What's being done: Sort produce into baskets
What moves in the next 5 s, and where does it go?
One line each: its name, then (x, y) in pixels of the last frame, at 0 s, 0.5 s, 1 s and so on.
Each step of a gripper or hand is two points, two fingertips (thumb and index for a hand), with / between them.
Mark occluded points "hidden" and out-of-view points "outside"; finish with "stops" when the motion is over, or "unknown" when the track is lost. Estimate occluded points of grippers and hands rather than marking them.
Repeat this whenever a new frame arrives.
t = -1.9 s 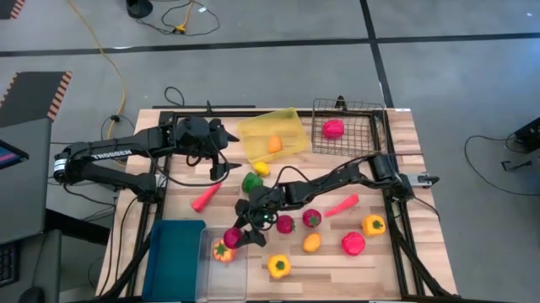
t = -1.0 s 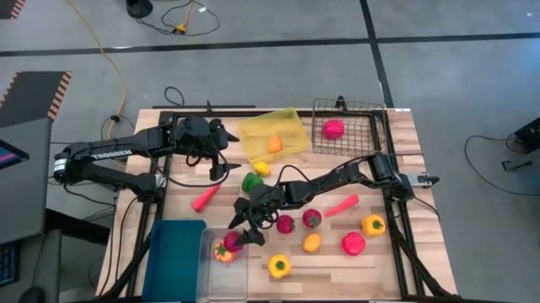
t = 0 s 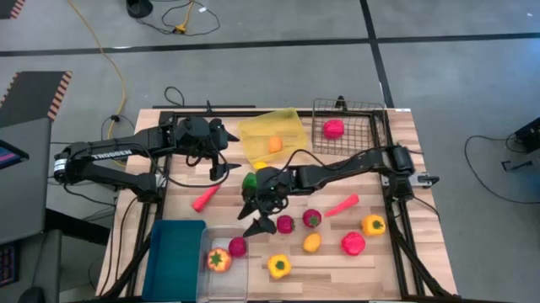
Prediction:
robot's right gripper: (244, 237)/(239, 220) (266, 245)/(261, 222) (277, 269)/(269, 244) (286, 266)/(277, 239) (286, 272)/(275, 247) (284, 276)/(274, 251) (284, 276)/(275, 252) (285, 276)/(275, 252) (282, 275)/(274, 251) (277, 273)/(271, 249) (277, 272)/(272, 252)

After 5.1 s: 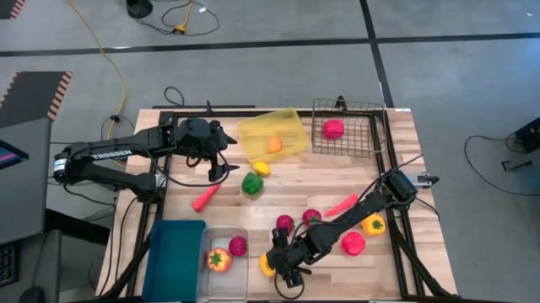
yellow bell pepper: (271, 263) (269, 254) (282, 210) (306, 151) (319, 127) (322, 126) (326, 125) (326, 126) (326, 129) (326, 137) (327, 139)
robot's left gripper: (237, 144)/(239, 166) (237, 144)/(239, 166) (237, 144)/(239, 167) (237, 144)/(239, 166) (237, 144)/(239, 166) (237, 144)/(239, 166) (237, 143)/(239, 166) (236, 144)/(238, 167) (223, 152)/(228, 172) (221, 153)/(227, 173) (209, 163)/(218, 180)
robot's right gripper: (277, 272)/(272, 252) (275, 263)/(271, 242) (285, 223)/(284, 202) (305, 157)/(311, 138) (327, 125)/(337, 111) (325, 131)/(333, 119) stops

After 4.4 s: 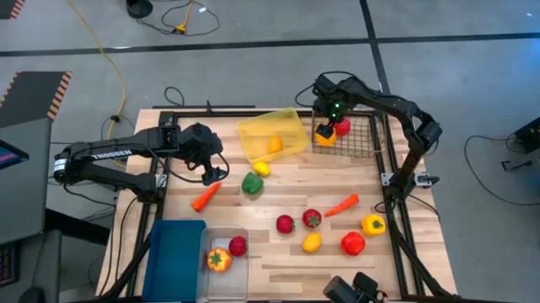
thick orange carrot: (206, 196) (206, 196) (206, 196) (206, 196) (206, 196) (206, 197) (200, 205) (189, 217) (179, 230) (174, 235) (175, 233)
robot's left gripper: (221, 152)/(227, 172) (212, 159)/(220, 177) (201, 177)/(211, 191) (204, 187)/(213, 198) (207, 190)/(214, 198) (209, 193)/(212, 195) (212, 196)/(213, 198) (203, 200)/(204, 203) (186, 225)/(187, 228) (180, 230)/(181, 233) (175, 230)/(179, 237)

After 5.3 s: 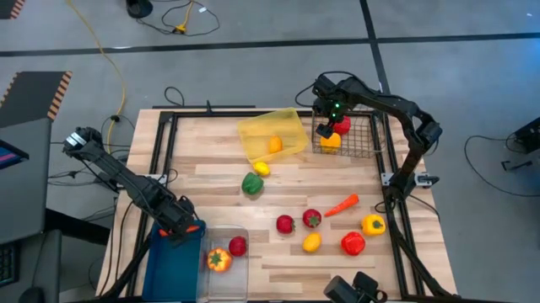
robot's left gripper: (173, 229)/(179, 239) (171, 231)/(176, 241) (186, 221)/(190, 232) (200, 207)/(204, 217) (206, 200)/(209, 211) (209, 197)/(212, 208) (209, 197)/(212, 208) (209, 197)/(212, 207) (209, 196)/(212, 207) (211, 192)/(214, 203) (212, 187)/(215, 199)
robot's right gripper: (323, 135)/(334, 121) (326, 128)/(337, 114) (318, 140)/(329, 125) (311, 178)/(316, 159) (317, 221)/(314, 198) (316, 255)/(309, 231) (316, 253)/(307, 231) (316, 250)/(308, 234) (315, 248)/(309, 234) (300, 234)/(294, 220) (276, 169)/(273, 155)

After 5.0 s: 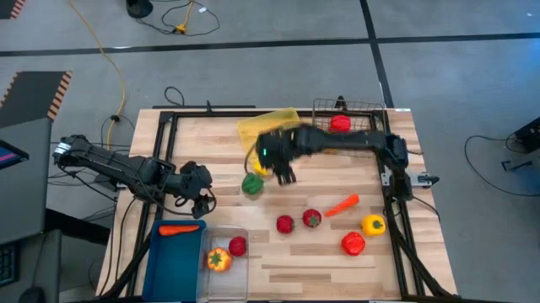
orange-yellow lemon: hidden hidden (278, 114) (278, 113) (277, 116) (276, 125) (275, 126) stops
human hand: outside outside (307, 301)/(321, 297) (307, 301)/(321, 297) (304, 301)/(317, 296) (301, 300)/(311, 291) (301, 300)/(310, 290) outside outside outside outside
robot's left gripper: (212, 187)/(215, 199) (212, 169)/(218, 181) (212, 169)/(218, 181) (213, 169)/(218, 181) (213, 169)/(218, 181) (213, 167)/(218, 179) (213, 168)/(218, 180) (219, 165)/(226, 175) (231, 145)/(238, 155) (232, 145)/(242, 155) (241, 162)/(249, 173)
robot's right gripper: (276, 169)/(273, 155) (281, 128)/(284, 115) (279, 123)/(284, 111) (278, 120)/(282, 109) (277, 121)/(282, 110) (277, 132)/(280, 121) (276, 135)/(281, 120) (279, 128)/(284, 110) (300, 124)/(307, 105) stops

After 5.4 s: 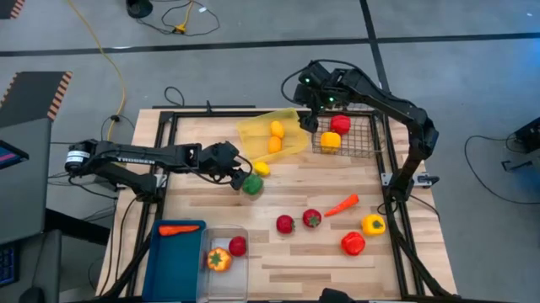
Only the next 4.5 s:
green bell pepper: (252, 183) (252, 183) (252, 183) (252, 183) (254, 183) (265, 178) (278, 172) (298, 158) (320, 142) (337, 130)
robot's left gripper: (241, 165)/(250, 174) (241, 165)/(249, 174) (239, 164)/(250, 178) (240, 168)/(252, 182) (247, 174)/(258, 189) (249, 175)/(261, 188) (268, 174)/(276, 188) (297, 132)/(306, 147) (330, 119)/(339, 132) (335, 126)/(343, 139)
robot's right gripper: (299, 122)/(305, 103) (308, 135)/(312, 117) (316, 151)/(322, 133) (315, 173)/(318, 154) (311, 175)/(313, 156) (310, 175)/(313, 155) (311, 175)/(313, 155) (320, 171)/(320, 150) (326, 168)/(325, 145) (325, 168)/(325, 146)

